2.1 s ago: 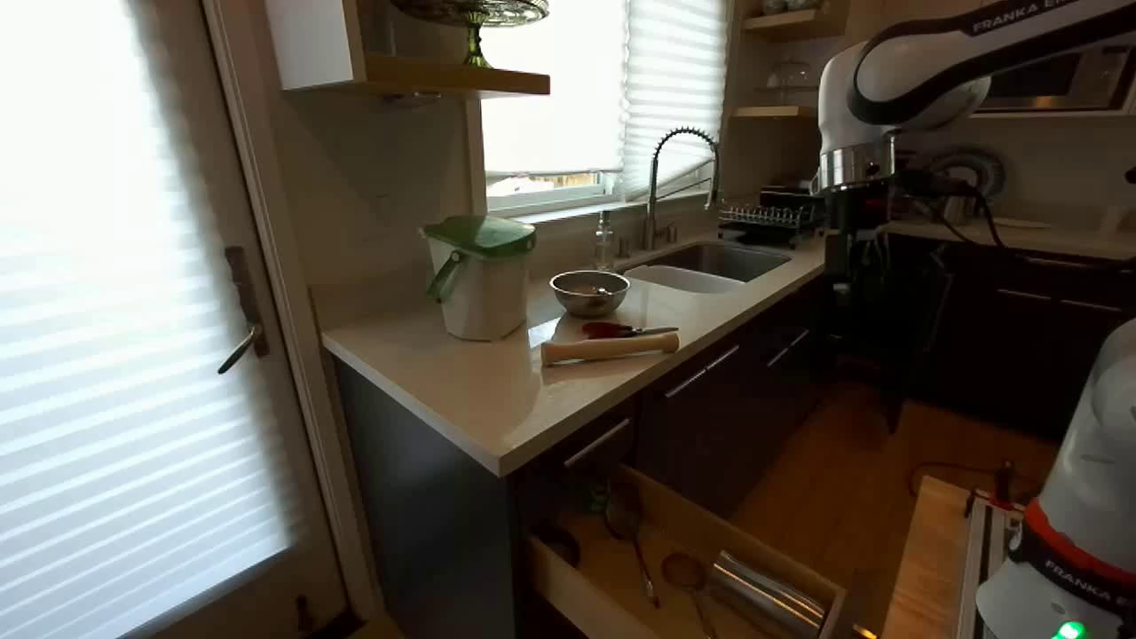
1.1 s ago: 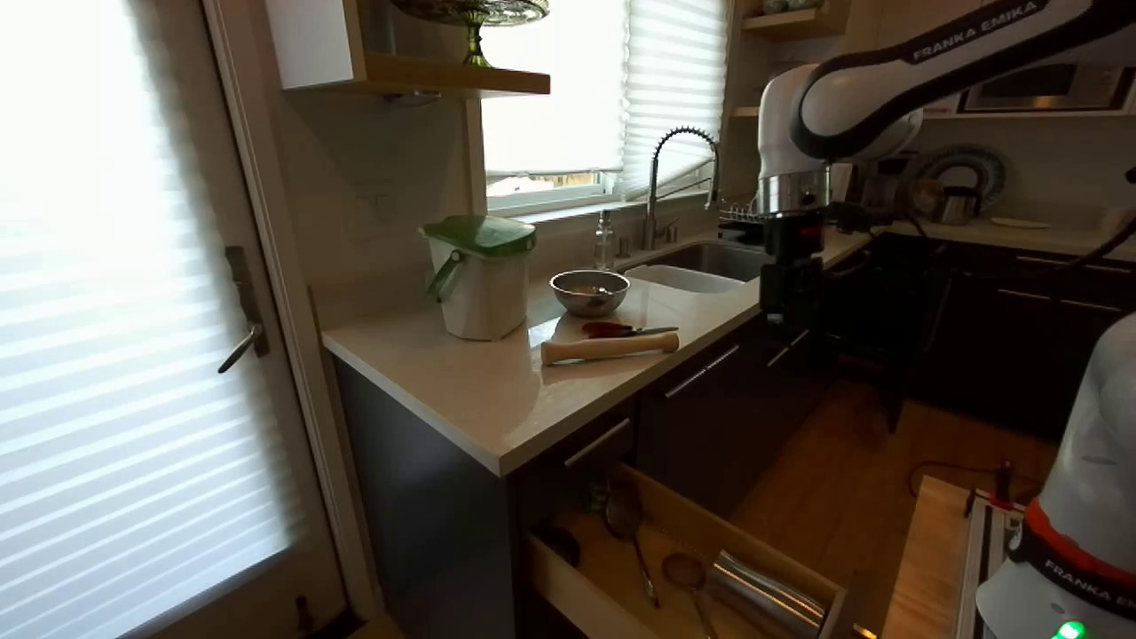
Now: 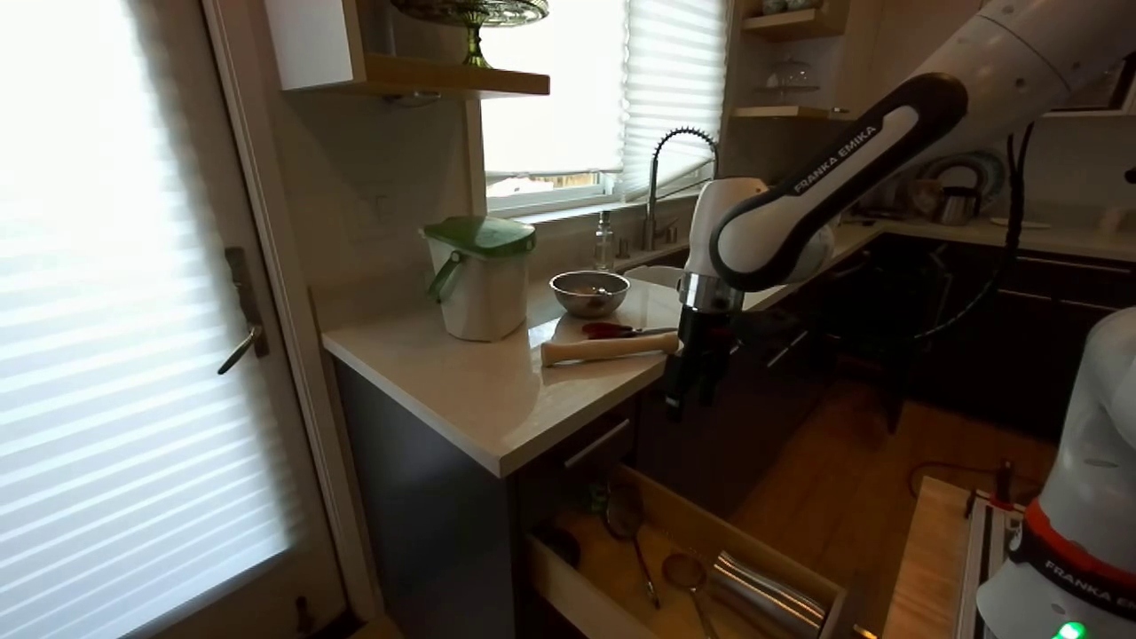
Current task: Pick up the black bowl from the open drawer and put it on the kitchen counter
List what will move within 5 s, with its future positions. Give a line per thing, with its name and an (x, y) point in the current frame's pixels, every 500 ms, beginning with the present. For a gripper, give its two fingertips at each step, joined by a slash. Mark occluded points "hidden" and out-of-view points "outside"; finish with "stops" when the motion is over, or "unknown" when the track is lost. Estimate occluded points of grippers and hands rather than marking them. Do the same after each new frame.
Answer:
gripper: (703, 405)/(675, 419) (702, 403)/(673, 418) (685, 438)/(656, 449) (674, 485)/(639, 491) (664, 498)/(628, 503) (656, 499)/(619, 503) (638, 516)/(598, 513) (634, 527)/(597, 530) (628, 523)/(591, 526) (618, 531)/(581, 533) (616, 543)/(579, 541)

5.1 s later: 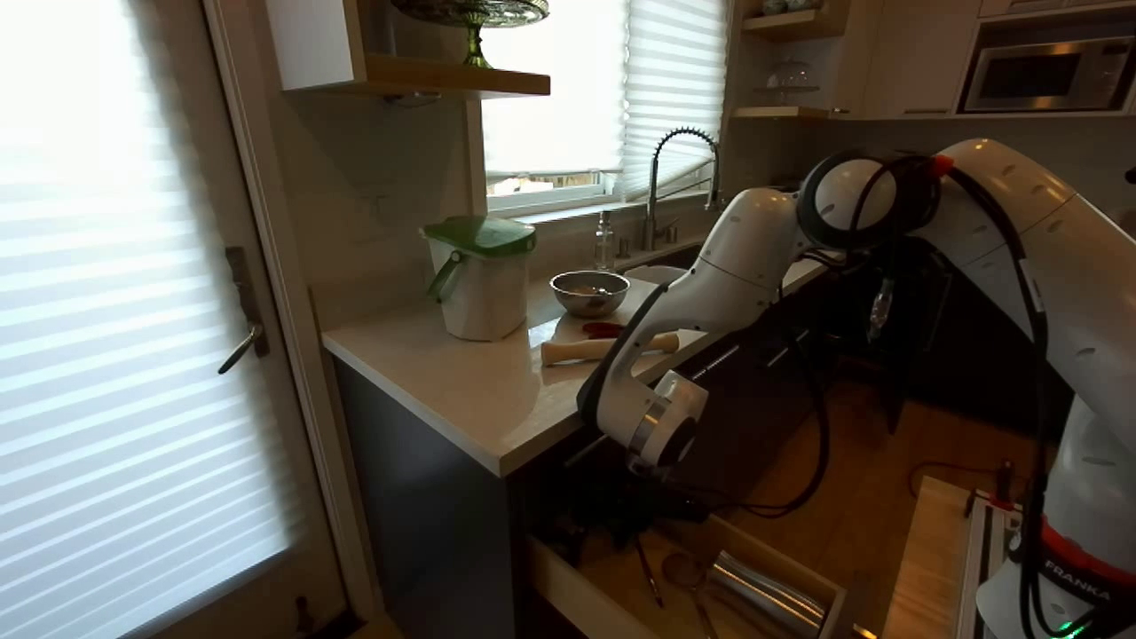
black bowl: (554, 547) (554, 547) (554, 547) (554, 547) (554, 547) (554, 547) (554, 547) (557, 550) (573, 556) (605, 566) (613, 561)
gripper: (616, 544)/(579, 541) (617, 545)/(580, 542) (616, 550)/(579, 547) (600, 563)/(574, 561) (588, 549)/(561, 542) (594, 543)/(567, 534) (596, 551)/(571, 544) (583, 553)/(578, 552) (593, 558)/(589, 557) (632, 567)/(627, 567) (632, 561)/(628, 561)

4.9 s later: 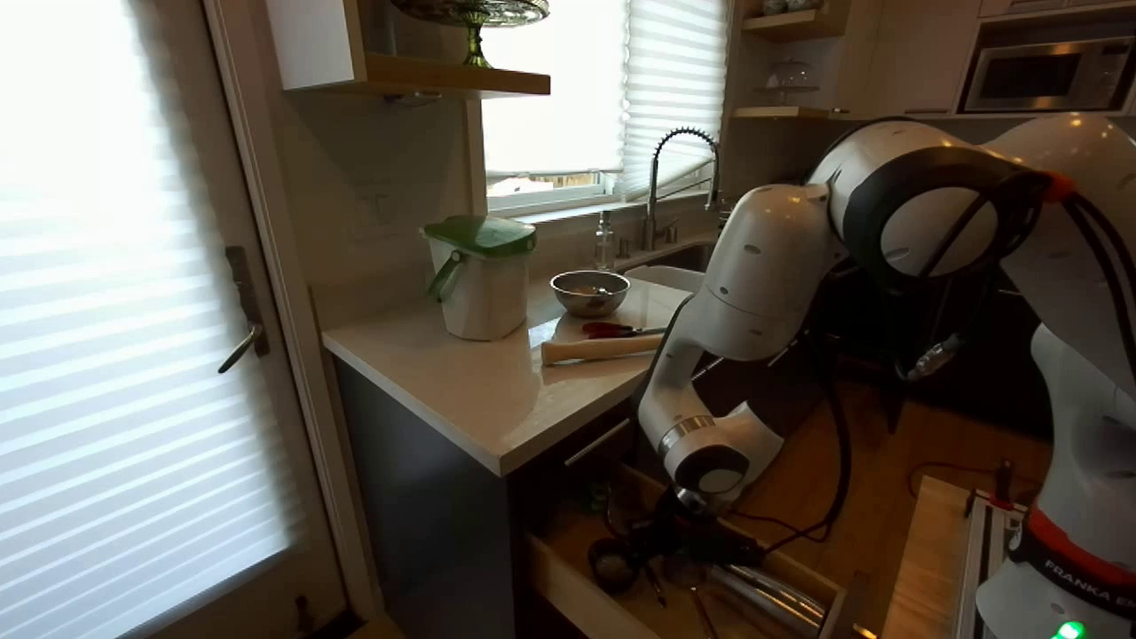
black bowl: (612, 566) (614, 548) (648, 544) (649, 514) (611, 463) (572, 445) (565, 439) (556, 410) (559, 373) (554, 352) (544, 339)
gripper: (635, 564)/(630, 564) (632, 550)/(628, 550) (666, 546)/(662, 545) (671, 513)/(667, 512) (634, 453)/(629, 452) (600, 450)/(595, 448) (598, 448)/(592, 447) (585, 420)/(579, 417) (582, 380)/(577, 376) (585, 379)/(579, 375) (569, 343)/(563, 340)

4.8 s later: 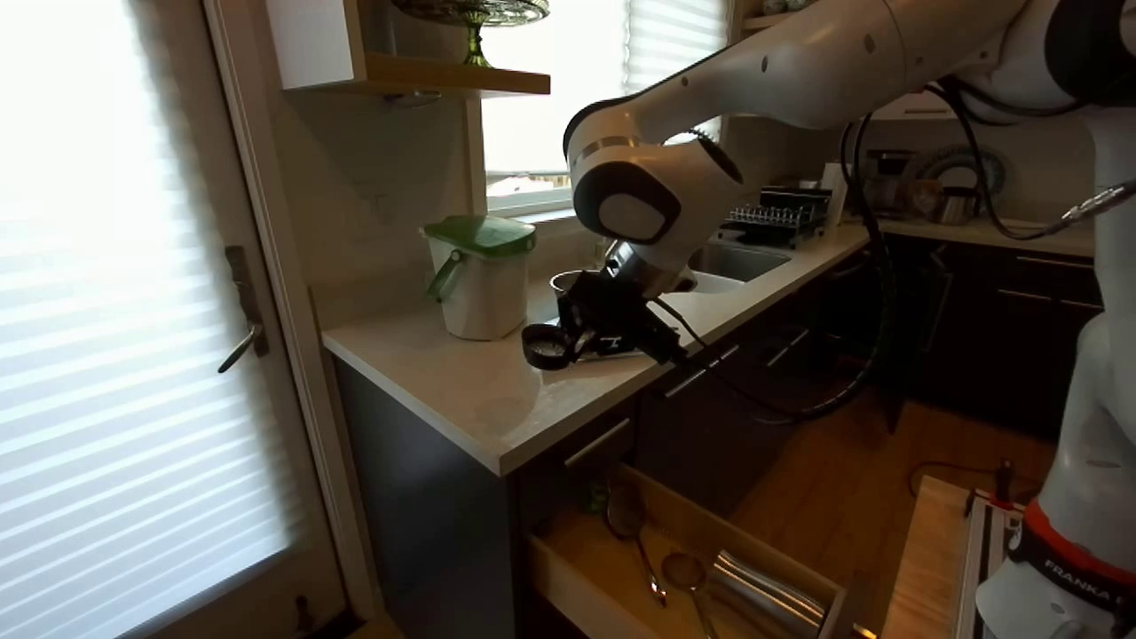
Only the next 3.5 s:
black bowl: (547, 346) (540, 329) (530, 338) (524, 364) (523, 378) stops
gripper: (573, 358)/(568, 354) (566, 331)/(560, 328) (556, 343)/(551, 340) (549, 370)/(544, 368) (548, 386)/(542, 384) (558, 389)/(529, 377) (550, 370)/(497, 348) (623, 348)/(563, 335)

